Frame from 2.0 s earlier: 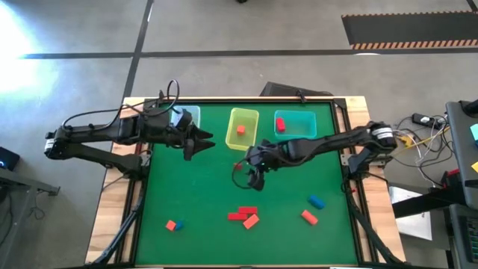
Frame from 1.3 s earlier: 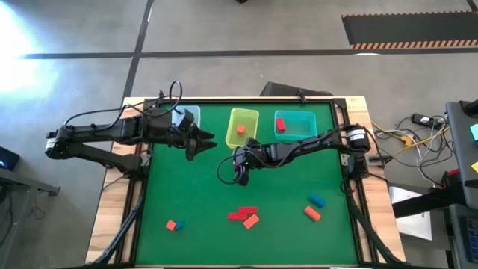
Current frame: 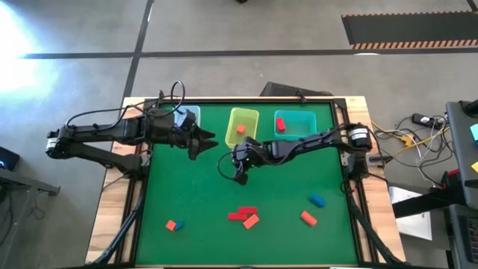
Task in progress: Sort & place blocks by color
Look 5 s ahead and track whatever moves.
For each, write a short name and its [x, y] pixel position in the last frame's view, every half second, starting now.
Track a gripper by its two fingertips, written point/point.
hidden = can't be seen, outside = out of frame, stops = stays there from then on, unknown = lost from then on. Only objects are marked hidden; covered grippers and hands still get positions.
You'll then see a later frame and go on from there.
orange cube: [171, 225] [171, 225] [171, 225] [171, 225] [171, 225] [171, 225] hidden hidden hidden hidden [202, 158]
robot's left gripper: [215, 136]/[218, 143] [215, 136]/[218, 143] [215, 135]/[218, 142] [215, 135]/[218, 142] [201, 160]/[206, 164] [168, 207]/[174, 216] [166, 218]/[173, 227] [168, 220]/[174, 229] [167, 219]/[171, 225] [167, 214]/[171, 219] [203, 156]/[205, 161]
robot's right gripper: [230, 161]/[231, 160] [259, 126]/[260, 125] [295, 116]/[296, 116] [295, 112]/[300, 112] [281, 107]/[288, 106] [278, 105]/[283, 104] [278, 107]/[283, 106] [277, 109]/[282, 107] [277, 109]/[282, 107] [273, 113]/[278, 110] [264, 119]/[268, 115]

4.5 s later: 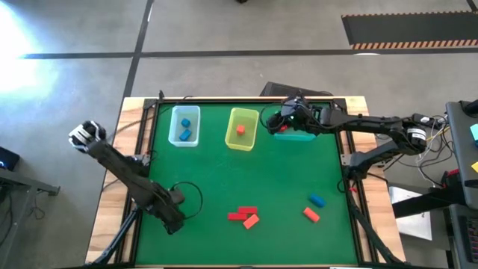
orange cube: hidden [202, 158] hidden hidden hidden [234, 139] stops
robot's left gripper: [167, 214]/[171, 219] [203, 156]/[205, 161] [234, 129]/[237, 132] [236, 136]/[239, 139] [235, 133]/[240, 138] [236, 130]/[241, 136] [229, 116]/[233, 122] [227, 112]/[232, 119] [228, 113]/[232, 119] stops
robot's right gripper: [273, 113]/[278, 110] [264, 119]/[268, 115] [278, 117]/[281, 113] [274, 124]/[277, 120] [268, 129]/[272, 125] [268, 139]/[271, 136] [298, 177]/[303, 174] [309, 198]/[313, 192] [306, 203]/[311, 194] [307, 203]/[313, 195] [310, 203]/[315, 196]

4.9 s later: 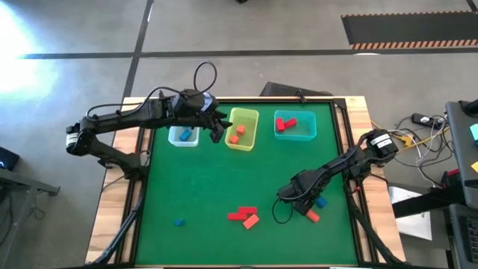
blue cylinder: [319, 200] [315, 195] [269, 139] [268, 129] [268, 119] [267, 120] [268, 122] [220, 114] [198, 121] [181, 126] [180, 130]
robot's left gripper: [227, 116]/[231, 123] [227, 116]/[232, 123] [239, 121]/[241, 128] [256, 119]/[255, 130] [260, 119]/[260, 129] [265, 116]/[264, 125] [266, 119]/[265, 125] [221, 112]/[224, 116] [180, 116]/[184, 119] [176, 122]/[179, 126] [175, 120]/[181, 126]
robot's right gripper: [309, 203]/[315, 195] [308, 197]/[311, 193] [267, 137]/[270, 134] [286, 114]/[287, 109] [283, 113]/[284, 108] [282, 114]/[283, 109] [283, 114]/[284, 105] [286, 106]/[291, 99] stops

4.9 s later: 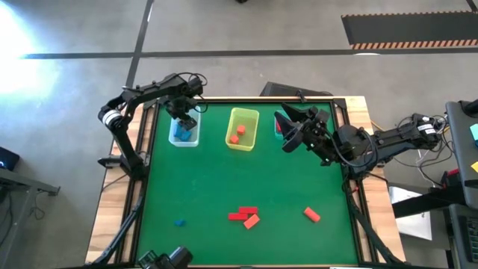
long red block: [248, 210] [248, 210] [248, 210] [248, 210] [247, 208] [247, 206] [243, 200] [243, 200] [245, 202] [241, 199] [240, 199]
orange rectangular block: [251, 221] [251, 221] [251, 221] [251, 221] [250, 220] [250, 218] [249, 211] [250, 210] [253, 215] stops
robot's left gripper: [175, 120]/[181, 126] [177, 118]/[184, 124] [200, 127]/[205, 135] [208, 140]/[211, 150] stops
robot's right gripper: [284, 108]/[289, 101] [281, 110]/[286, 105] [264, 148]/[269, 142] [277, 198]/[278, 186] [256, 217]/[256, 205] [249, 212]/[249, 201] [246, 204]/[247, 193] [242, 197]/[243, 186] [249, 203]/[248, 193] [240, 194]/[241, 184] [245, 198]/[238, 188]

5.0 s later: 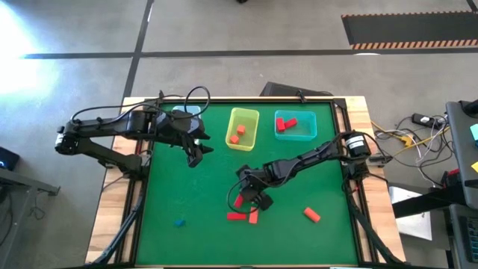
long red block: [240, 199] [238, 198] [237, 183] [258, 165] [280, 147] [301, 129] stops
robot's left gripper: [210, 139]/[213, 149] [211, 139]/[214, 149] [211, 137]/[215, 147] [211, 137]/[215, 147] [211, 135]/[215, 146] [211, 135]/[215, 145] [211, 135]/[215, 146] [207, 155]/[212, 162] [181, 195]/[181, 205] [178, 217]/[176, 229] [179, 216]/[178, 227]
robot's right gripper: [245, 198]/[238, 188] [241, 199]/[237, 192] [239, 186]/[237, 182] [261, 150]/[261, 146] [289, 121]/[291, 118] [299, 126]/[306, 124] [289, 116]/[298, 114] [277, 126]/[285, 123] stops

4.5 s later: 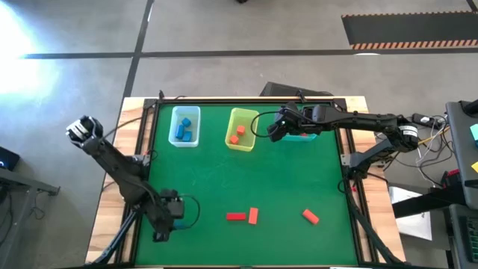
small blue cube: [179, 223] [180, 222] [180, 222] [181, 221] [189, 198] [188, 147] [189, 130] [191, 126] stops
robot's left gripper: [178, 217]/[176, 229] [179, 216]/[178, 227] [179, 219]/[179, 224] [179, 222]/[179, 223] [186, 205]/[186, 206] [189, 151]/[189, 152] [184, 127]/[184, 127] [185, 129]/[185, 129] [185, 127]/[186, 128] [192, 120]/[194, 121] [193, 106]/[194, 108]
robot's right gripper: [276, 127]/[284, 123] [276, 127]/[284, 123] [276, 126]/[284, 123] [276, 126]/[284, 123] [276, 127]/[284, 123] [276, 127]/[284, 123] [276, 127]/[284, 123] [276, 127]/[284, 123] [273, 134]/[281, 130] [271, 168]/[278, 165] [294, 208]/[301, 203]

